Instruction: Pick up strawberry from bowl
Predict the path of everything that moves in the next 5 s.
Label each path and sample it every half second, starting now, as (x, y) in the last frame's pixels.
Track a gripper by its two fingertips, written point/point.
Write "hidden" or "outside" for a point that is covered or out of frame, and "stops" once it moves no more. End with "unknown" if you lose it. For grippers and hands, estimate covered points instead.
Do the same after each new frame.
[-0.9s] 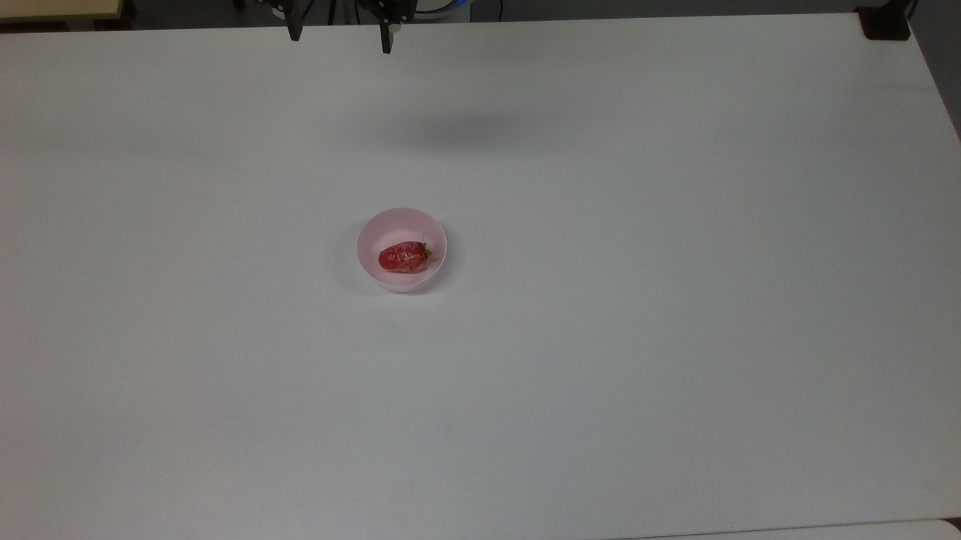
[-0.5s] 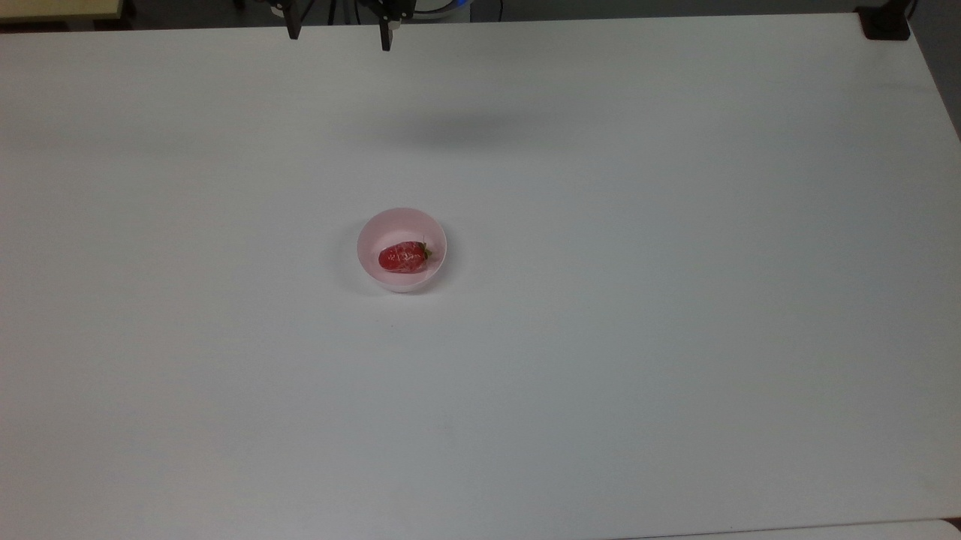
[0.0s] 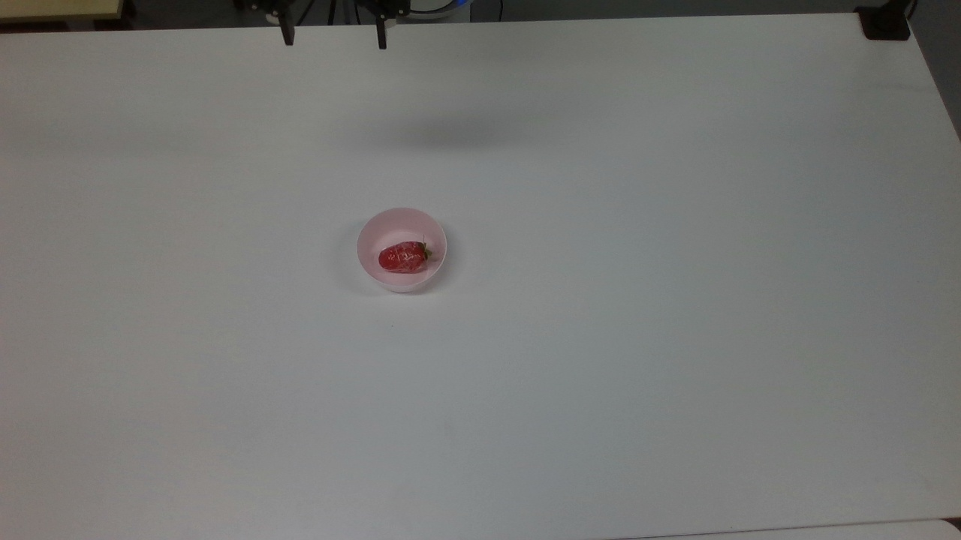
red strawberry: (405, 256) (405, 256) (405, 256) (405, 256) (403, 255) (390, 253) (381, 262) (376, 261) (369, 262) (361, 261) (366, 267)
pink bowl: (402, 249) (402, 249) (402, 249) (402, 249) (398, 248) (396, 246) (387, 253) (384, 256) (379, 260) stops
gripper: (294, 42)/(378, 44) (286, 122)/(363, 111) (324, 215)/(393, 204) (366, 245)/(425, 255) (376, 235)/(423, 261) (388, 248)/(415, 267) (390, 253)/(405, 263) (388, 249)/(401, 257) (379, 249)/(393, 257) (365, 246)/(392, 264) (357, 258)/(384, 276)

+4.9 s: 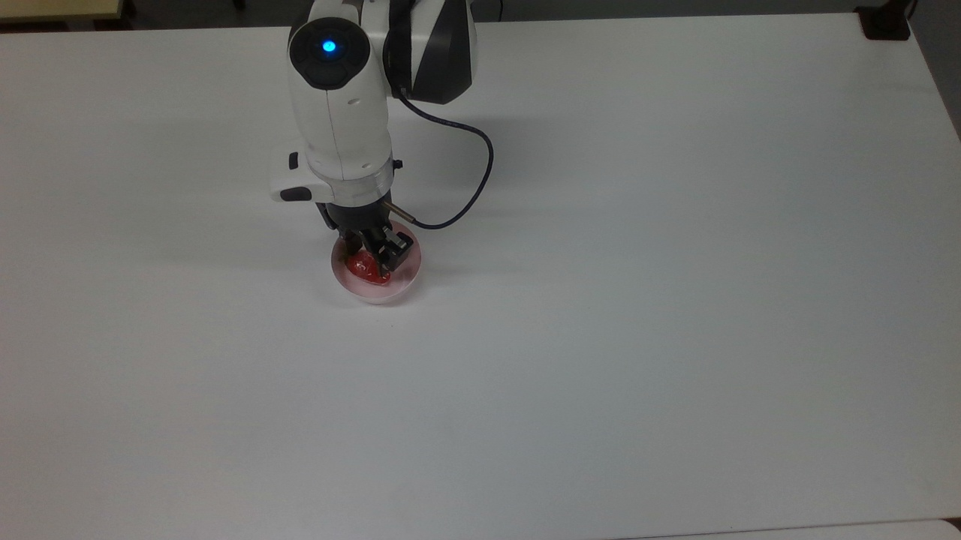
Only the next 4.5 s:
red strawberry: (366, 266) (365, 275) (357, 271) (350, 266) (347, 267) (339, 267) (293, 206) (226, 184) (184, 171) (176, 169)
pink bowl: (375, 261) (375, 261) (369, 260) (356, 255) (342, 258) stops
gripper: (359, 256)/(386, 275) (358, 267)/(370, 275) (342, 260)/(375, 280) (336, 261)/(380, 283) (345, 269)/(368, 281) (337, 268)/(360, 280) (287, 200)/(314, 209) (203, 168)/(229, 170) (172, 175)/(202, 179) (155, 143)/(219, 161)

